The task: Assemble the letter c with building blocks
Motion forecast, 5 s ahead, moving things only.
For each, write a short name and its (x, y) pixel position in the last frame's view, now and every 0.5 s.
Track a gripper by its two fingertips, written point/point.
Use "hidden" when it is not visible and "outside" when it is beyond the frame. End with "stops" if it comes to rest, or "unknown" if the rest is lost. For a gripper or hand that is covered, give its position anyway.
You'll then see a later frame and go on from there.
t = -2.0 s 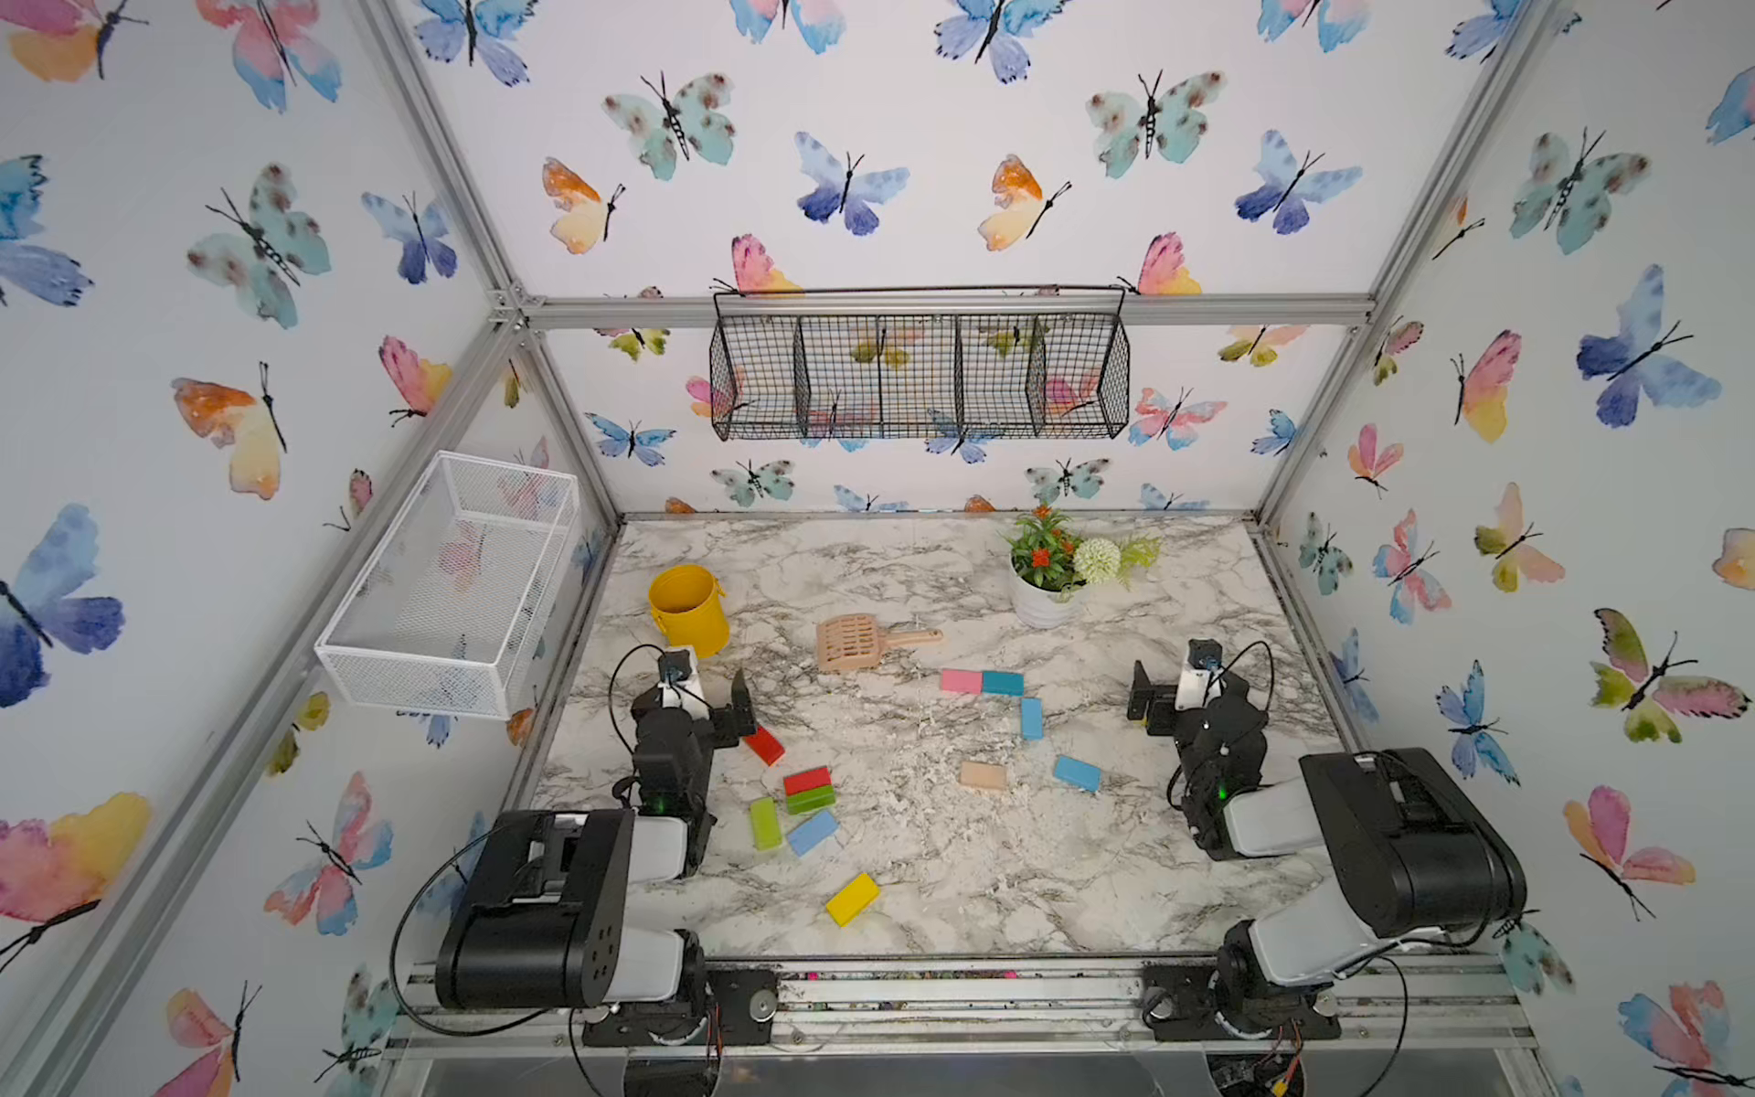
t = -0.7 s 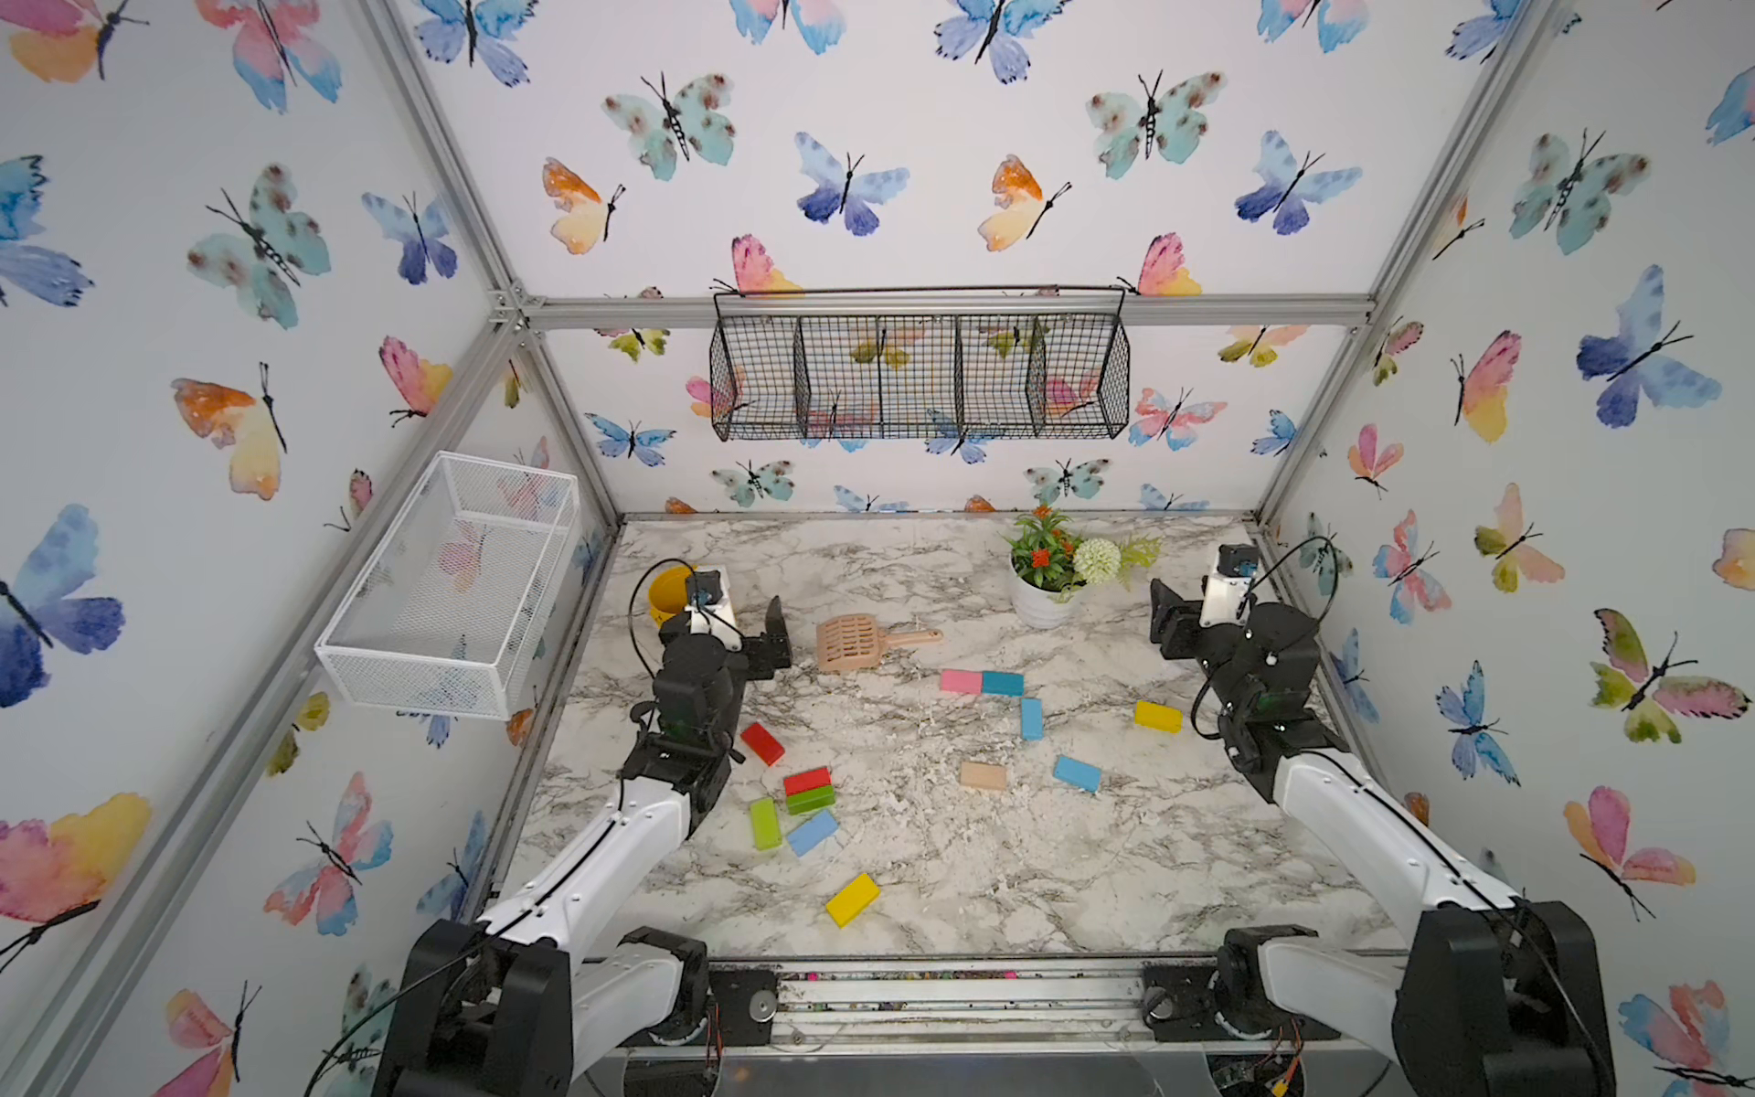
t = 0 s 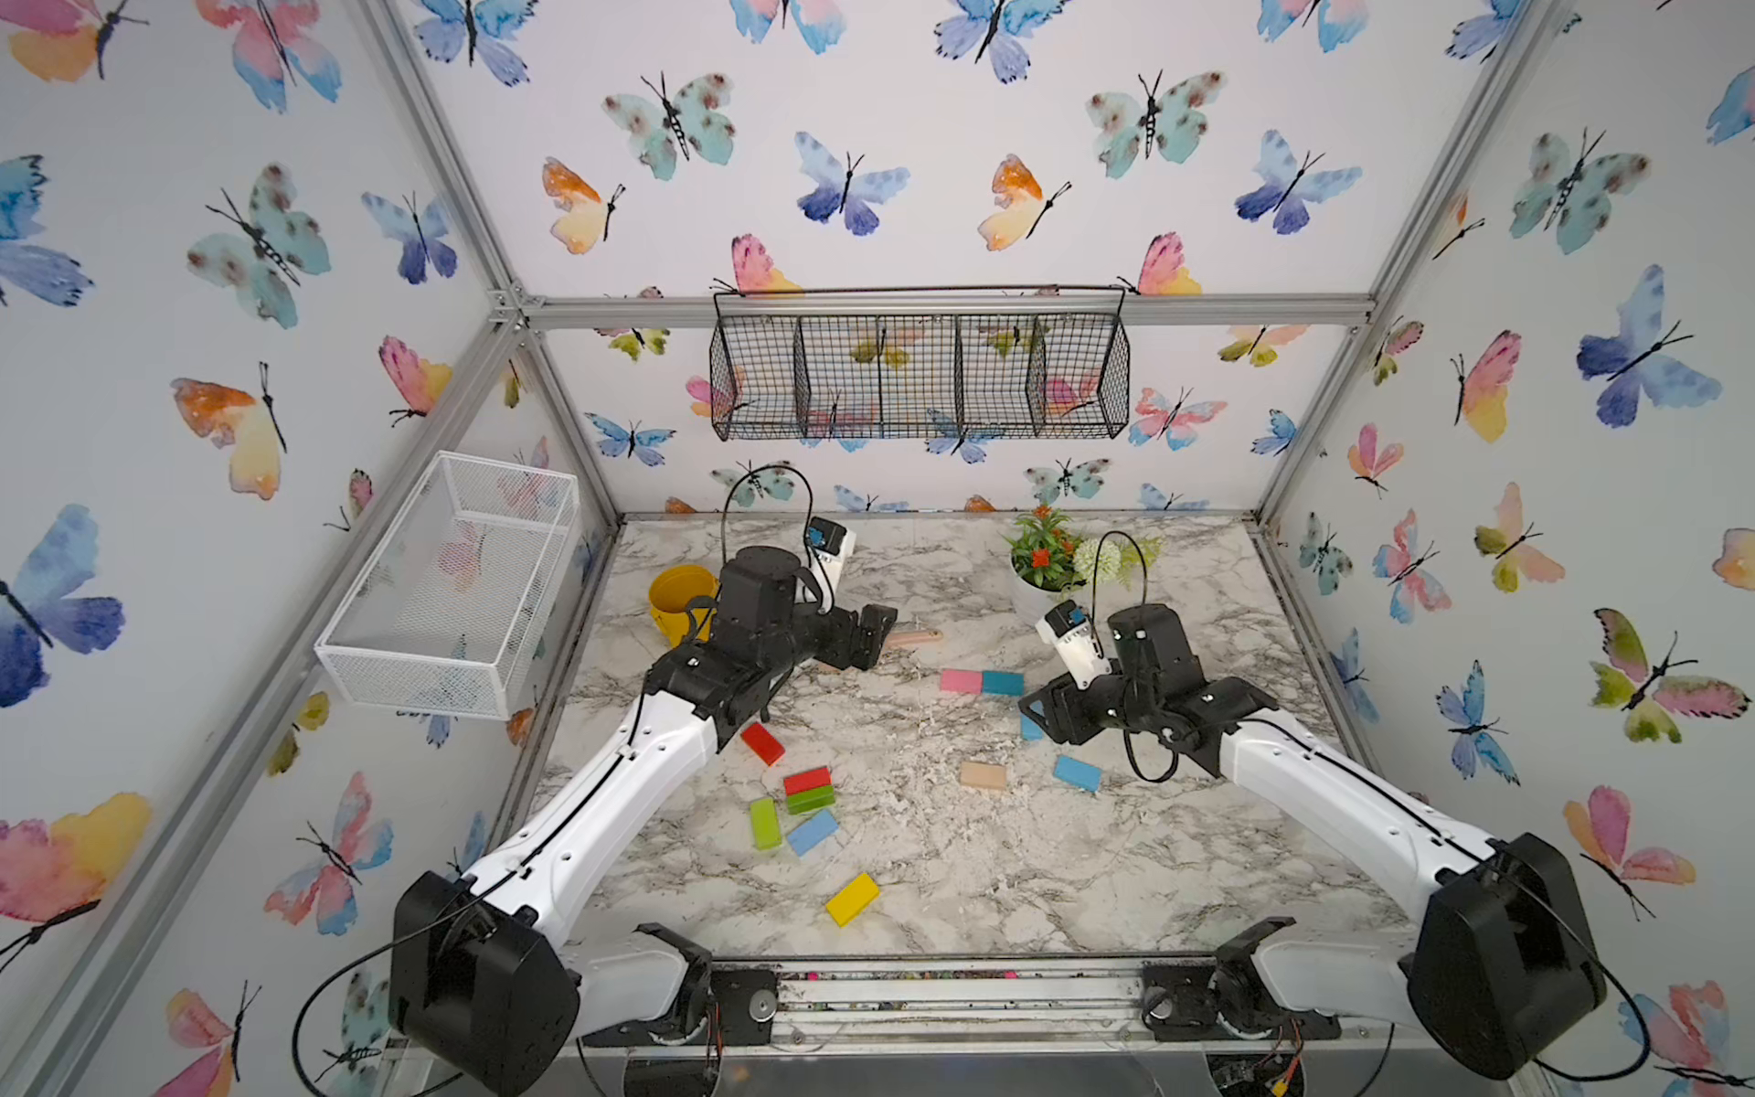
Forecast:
tan wooden block: (982, 776) (982, 776) (982, 776) (982, 776) (982, 776) (982, 776) (982, 776) (979, 776) (965, 732) hidden hidden
left gripper: (867, 606)/(897, 614) (876, 647)/(905, 658) (881, 651)/(909, 662) (881, 644)/(908, 656) (864, 632)/(891, 645) (858, 628)/(888, 642) (853, 625)/(880, 639) (850, 628)/(877, 642) (852, 627)/(879, 641) (875, 617)/(903, 637) (886, 623)/(913, 645)
right gripper: (1020, 705)/(1061, 683) (1002, 747)/(1031, 715) (996, 776)/(1010, 740) (991, 786)/(999, 751) (988, 791)/(994, 755) (985, 789)/(991, 761) (984, 787)/(990, 762) (982, 790)/(987, 762) (961, 749)/(978, 725) (972, 756)/(994, 738) (951, 784)/(976, 782)

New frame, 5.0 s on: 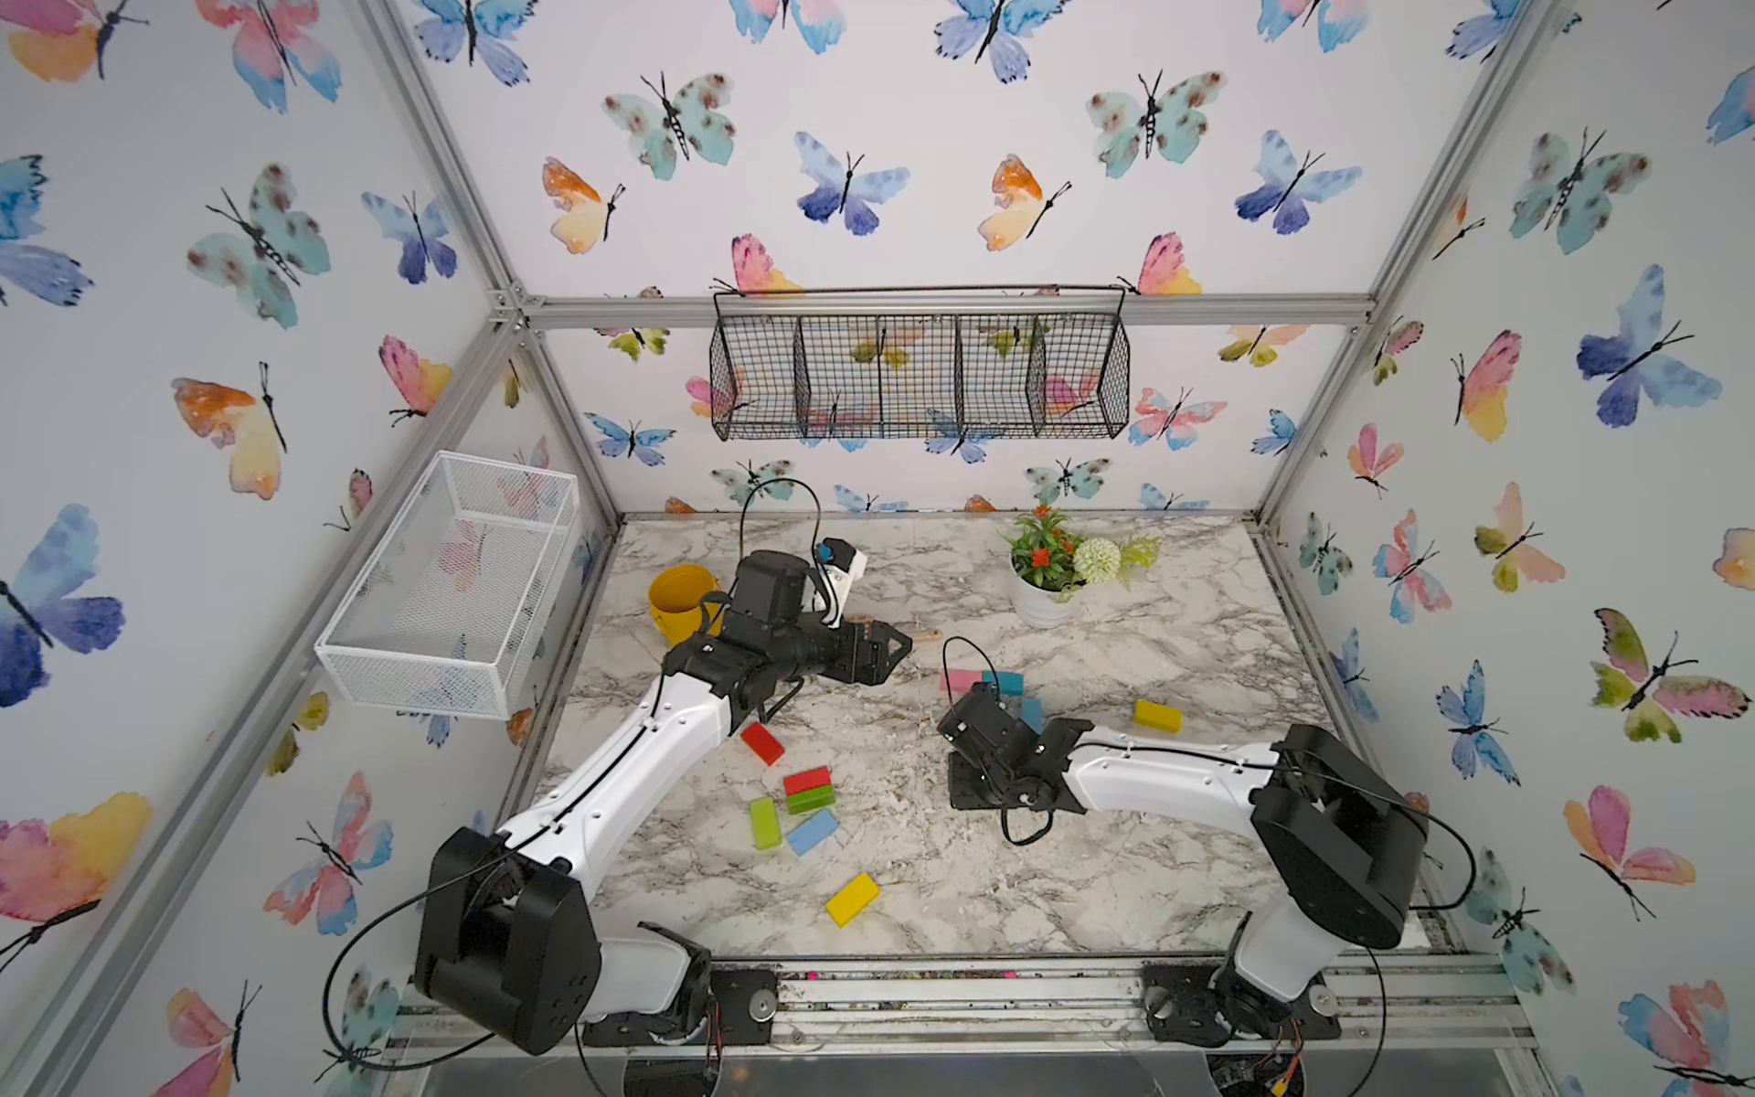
light blue block: (1031, 719) (1031, 719) (1031, 719) hidden (1031, 719) (1031, 719) (1031, 719) (1027, 719) (1010, 719) (992, 719) (972, 716)
right gripper: (952, 784)/(976, 782) (947, 782)/(979, 780) (942, 779)/(981, 779) (983, 727)/(1026, 727) (1020, 693)/(1061, 693) (1013, 699)/(1055, 699) (1010, 711)/(1050, 711) (1009, 713)/(1044, 713) (993, 713)/(1025, 713) (977, 713)/(1006, 713) (960, 713)/(986, 713)

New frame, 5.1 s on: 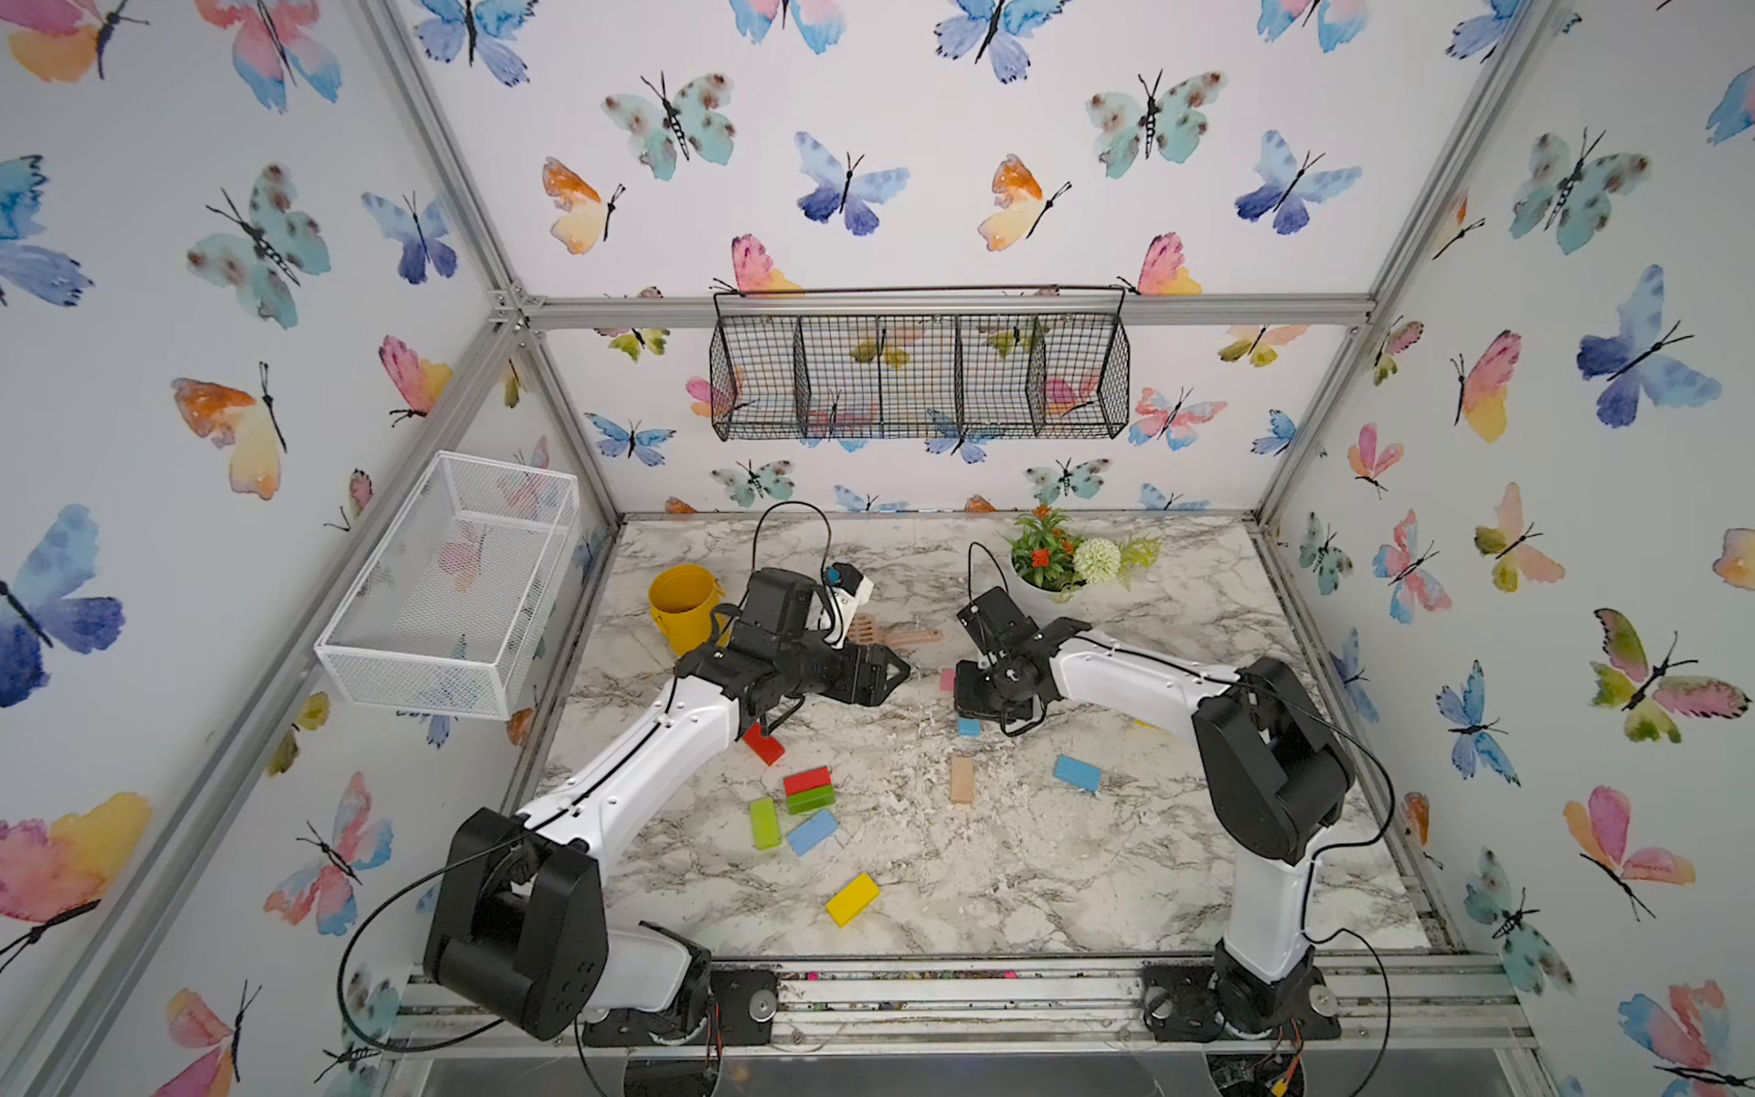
right gripper: (957, 713)/(982, 713) (941, 724)/(968, 724) (946, 724)/(973, 724) (946, 731)/(973, 731) (941, 735)/(979, 735) (943, 730)/(984, 730) (992, 721)/(1032, 719) (1025, 724)/(1061, 715) (998, 714)/(1027, 694) (970, 694)/(993, 670) (956, 684)/(970, 656)

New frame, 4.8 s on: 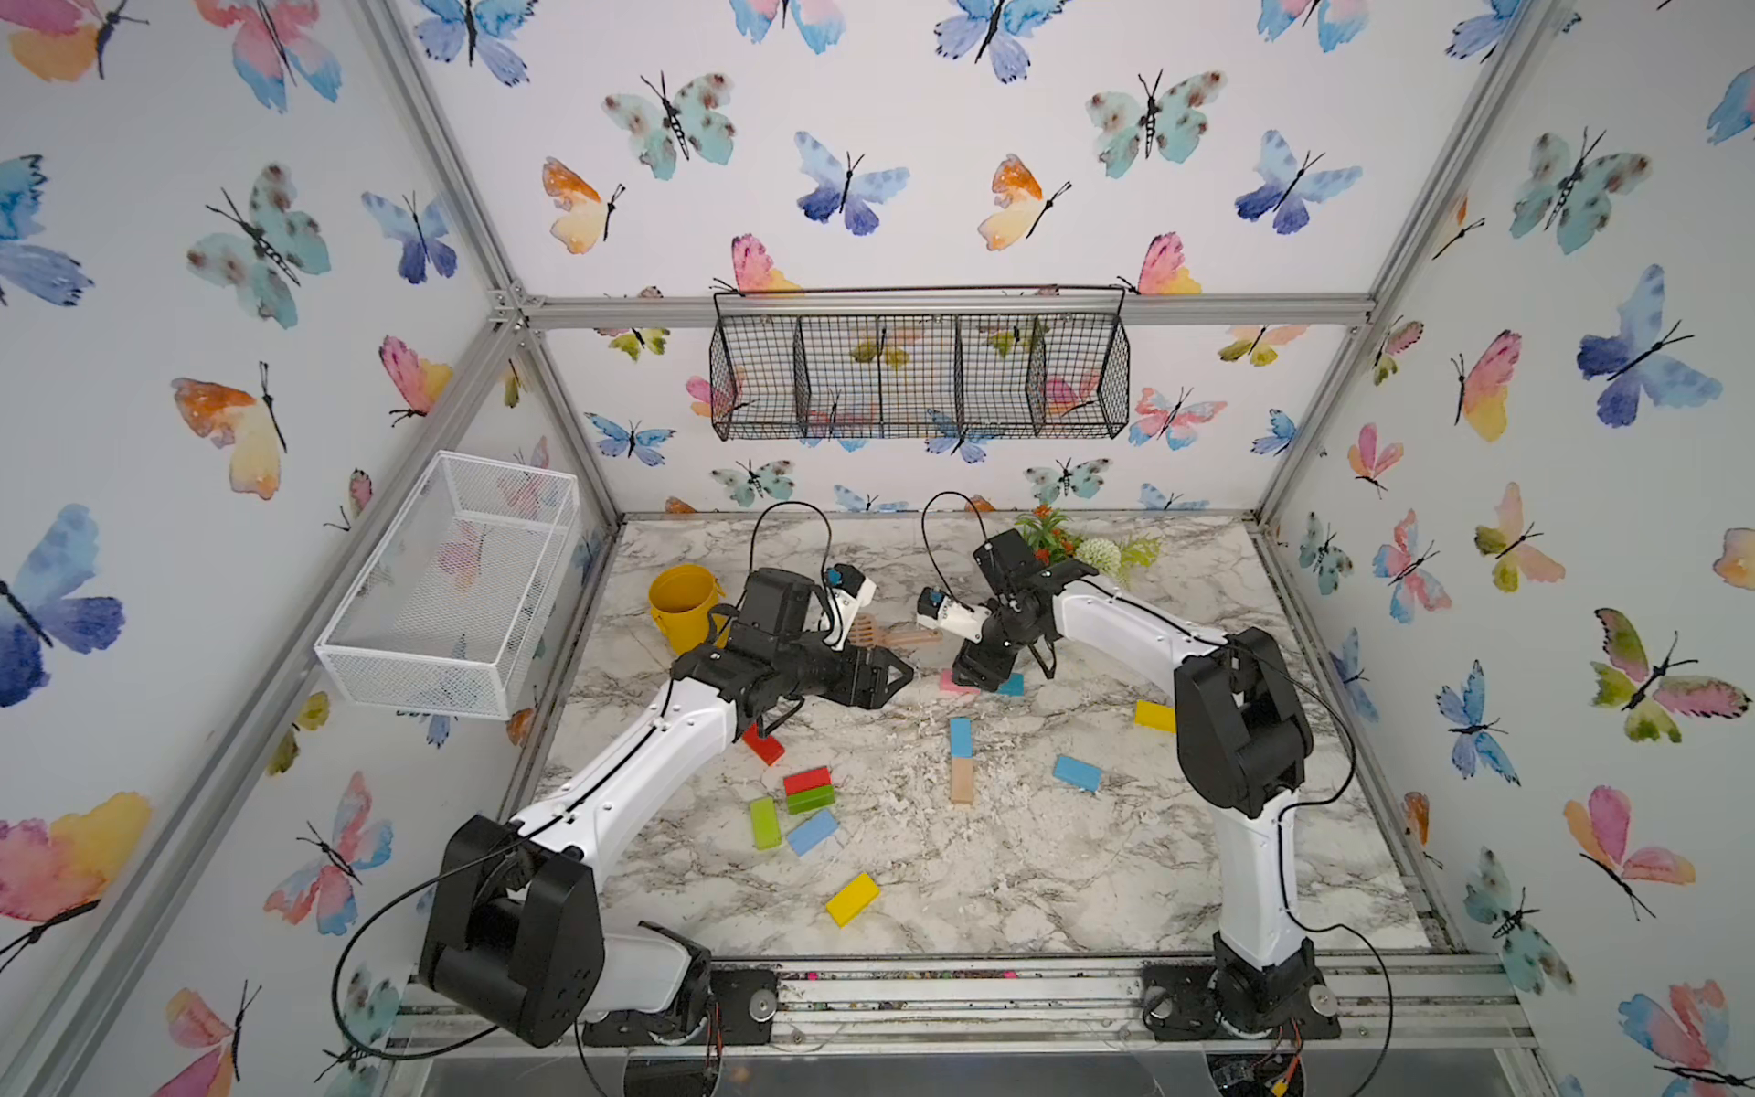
right gripper: (954, 680)/(971, 653) (958, 690)/(969, 661) (960, 697)/(968, 666) (964, 695)/(968, 670) (973, 704)/(975, 682) (981, 712)/(981, 690) (980, 715)/(980, 693) (979, 718)/(979, 696) (979, 721)/(979, 694) (981, 717)/(984, 687) (991, 693)/(1003, 663)

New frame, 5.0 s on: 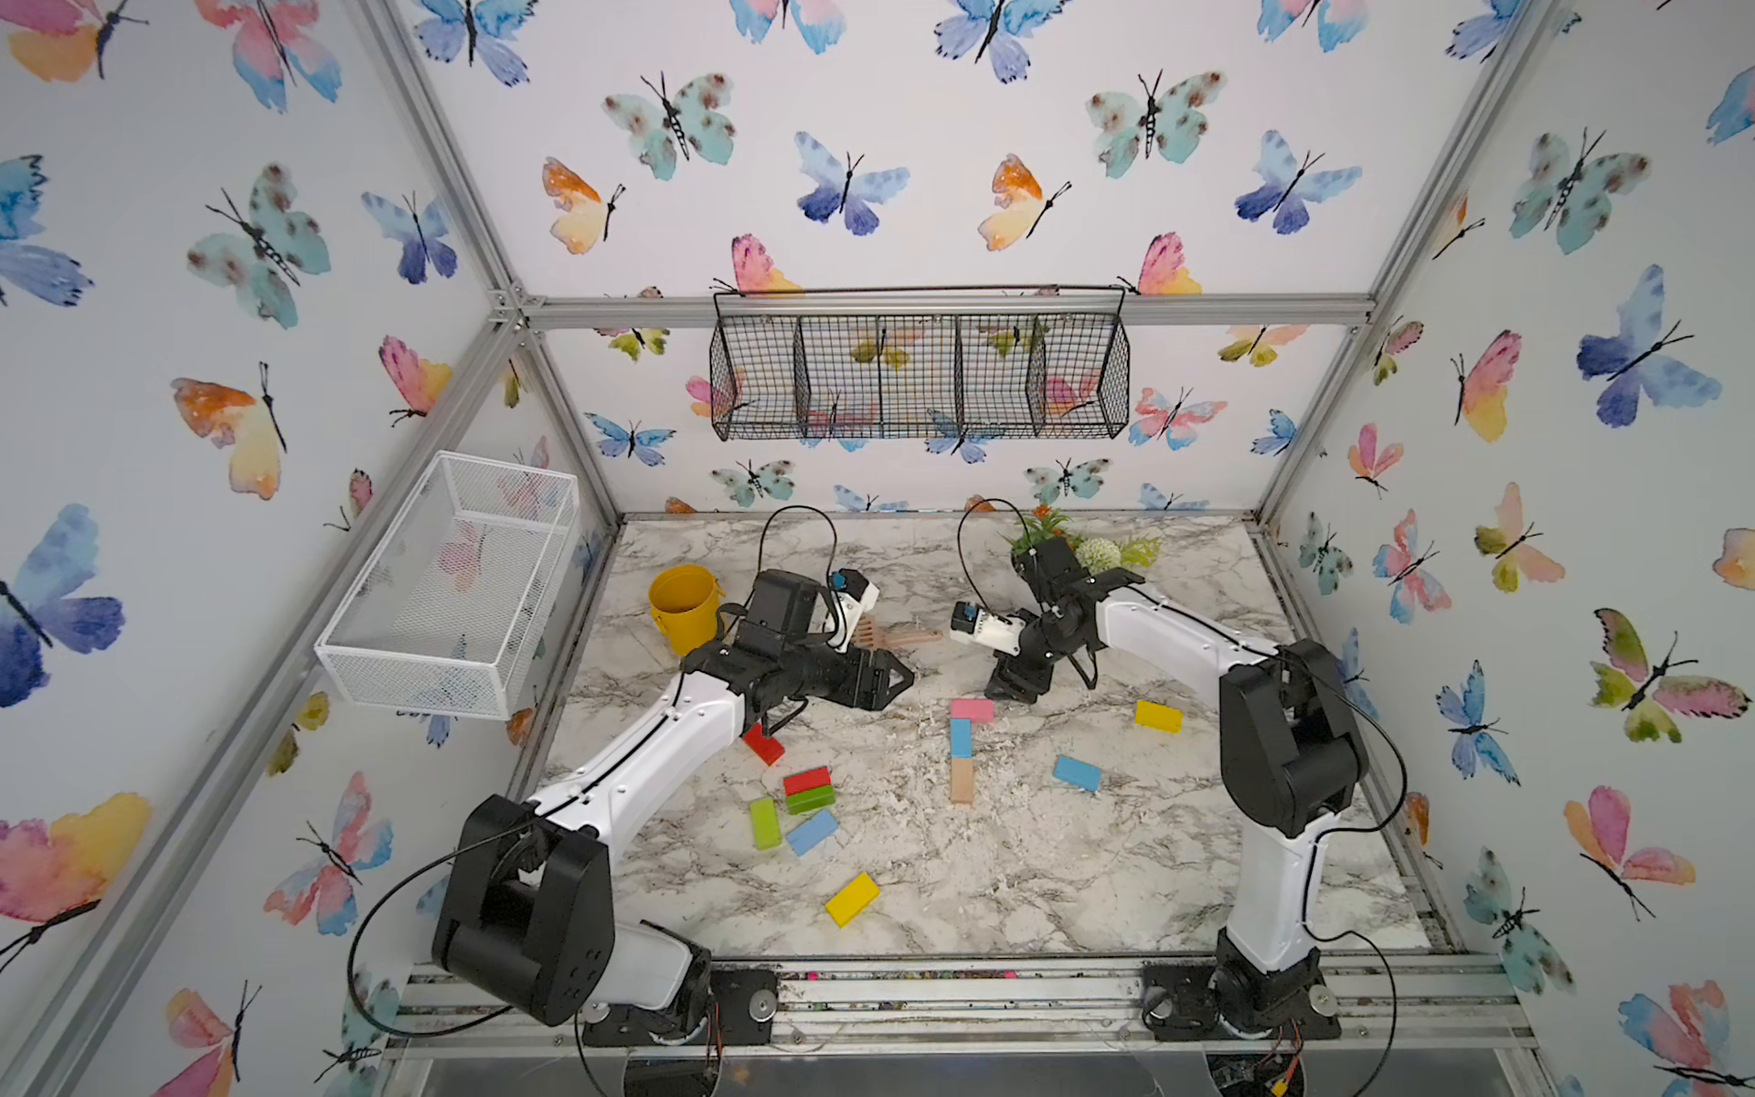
right gripper: (990, 694)/(1001, 664) (998, 677)/(1026, 655) (995, 691)/(1029, 673) (995, 689)/(1032, 679) (991, 694)/(1037, 688) (995, 694)/(1036, 689) (993, 695)/(1035, 690) (990, 697)/(1034, 691) (990, 713)/(1034, 707) (970, 771)/(1014, 768) (962, 820)/(1009, 822)

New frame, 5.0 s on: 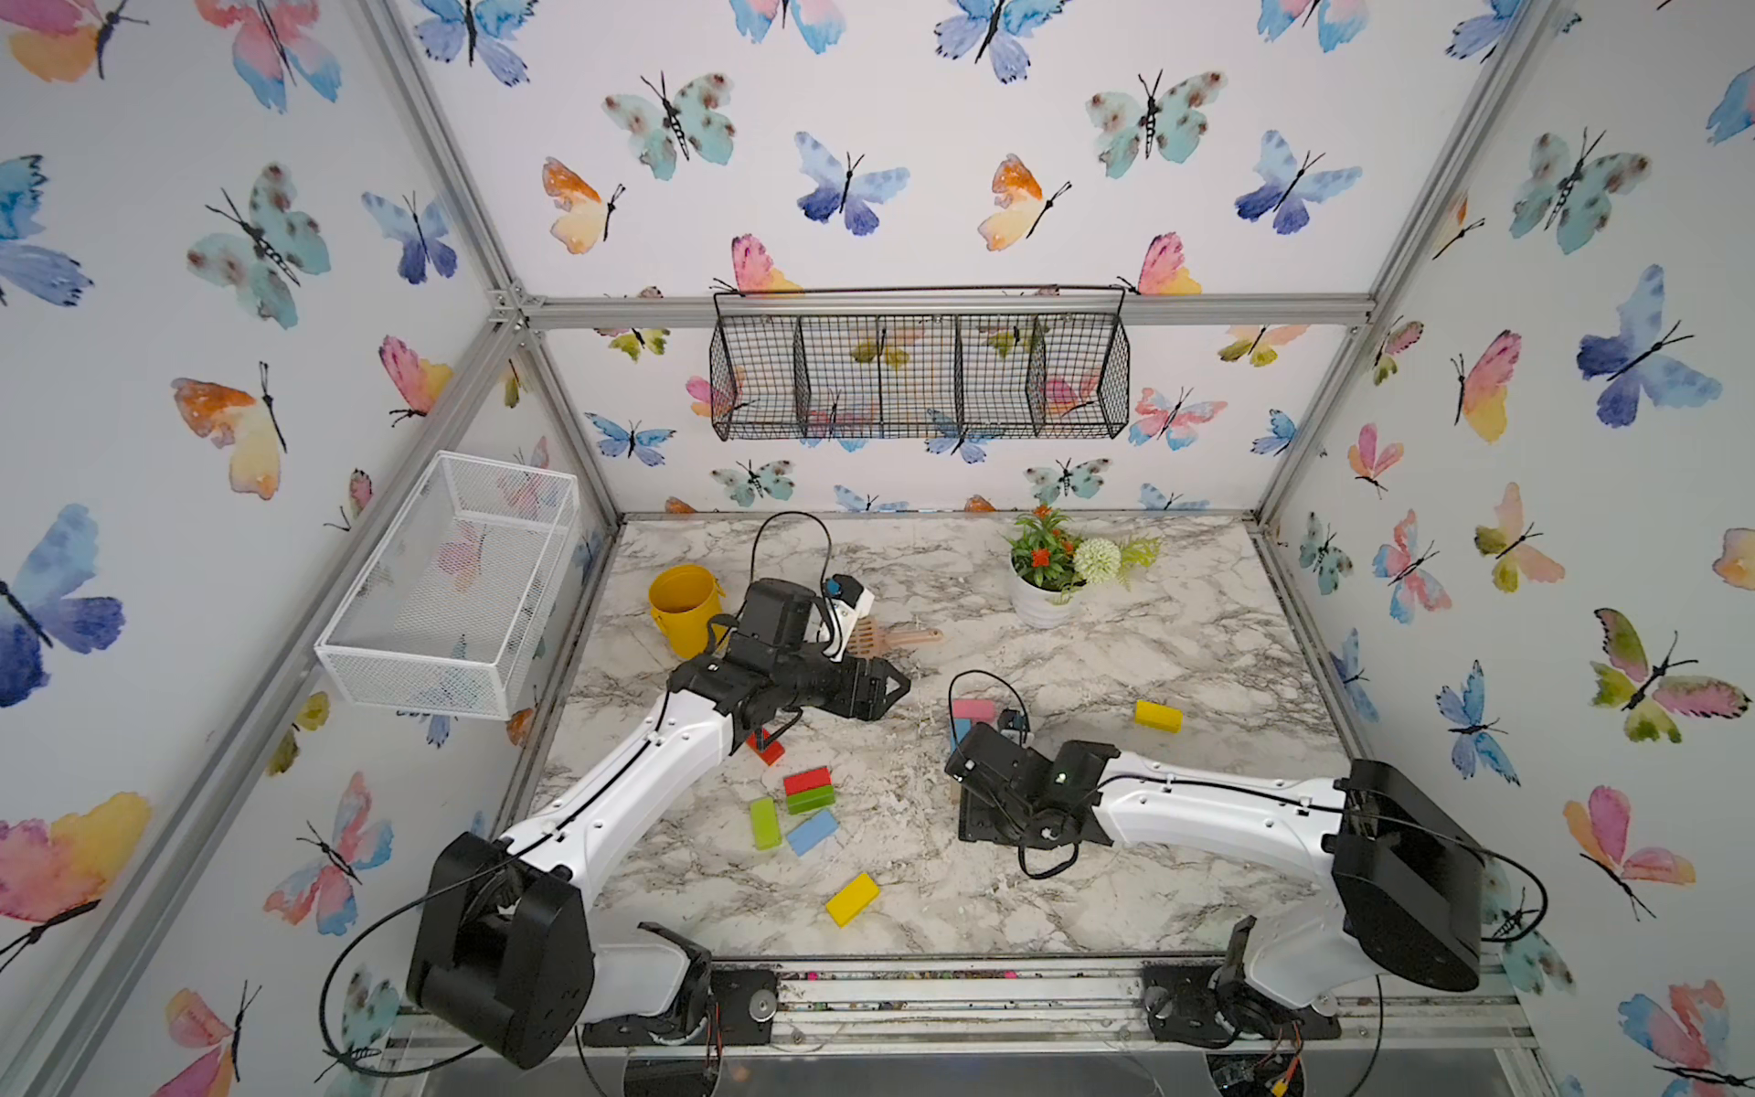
right gripper: (962, 823)/(1009, 825) (952, 836)/(998, 839) (948, 831)/(994, 833) (946, 825)/(993, 828) (946, 822)/(993, 825) (946, 817)/(995, 820) (945, 815)/(996, 817) (948, 811)/(1004, 815) (960, 803)/(1017, 810) (1031, 788)/(1086, 800) (1048, 784)/(1100, 798)

